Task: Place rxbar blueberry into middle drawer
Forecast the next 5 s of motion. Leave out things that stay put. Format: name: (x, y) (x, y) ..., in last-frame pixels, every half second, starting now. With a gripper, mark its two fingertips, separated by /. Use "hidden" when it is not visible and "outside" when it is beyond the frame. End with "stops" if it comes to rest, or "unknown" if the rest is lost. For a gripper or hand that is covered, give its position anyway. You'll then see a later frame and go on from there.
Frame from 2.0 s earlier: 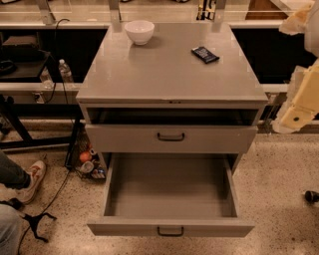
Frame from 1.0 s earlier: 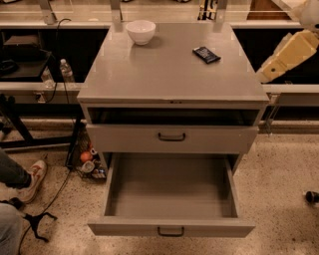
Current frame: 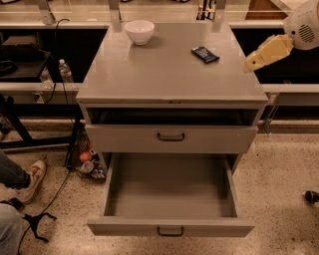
dark blue rxbar: (205, 55) (205, 55) (205, 55) (205, 55) (205, 55) (205, 55) (205, 55) (205, 55) (205, 52) (204, 48) (204, 44)
robot gripper: (244, 69)/(286, 21) (224, 61)/(262, 24) (208, 56)/(238, 27) (199, 56)/(224, 30) (194, 57)/(217, 34) (190, 57)/(212, 37) (187, 59)/(209, 39) (190, 58)/(204, 47) (194, 55)/(203, 47) (197, 50)/(206, 43) (200, 46)/(208, 39)

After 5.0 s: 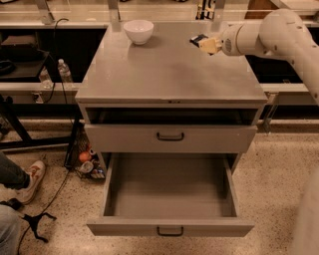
dark blue rxbar: (204, 44) (202, 50) (196, 71) (189, 99) (181, 128) (179, 144) (178, 160) (175, 177) (173, 183) (171, 182) (168, 184)
robot gripper: (200, 46)/(208, 39) (199, 52)/(208, 44) (194, 74)/(201, 64) (186, 103)/(192, 91) (179, 133)/(182, 119) (177, 149)/(180, 134) (176, 165)/(178, 150) (173, 181)/(177, 167) (170, 188)/(175, 175) (168, 186)/(174, 174) (165, 187)/(171, 176)

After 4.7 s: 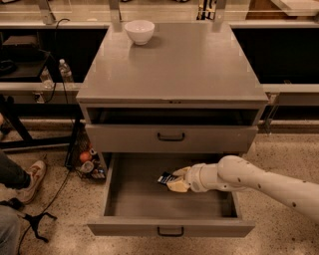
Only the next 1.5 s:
dark blue rxbar: (170, 181) (167, 185) (170, 196) (170, 196)
robot gripper: (167, 185)/(173, 174) (163, 188)/(170, 177) (158, 194)/(171, 176) (161, 199)/(181, 169)

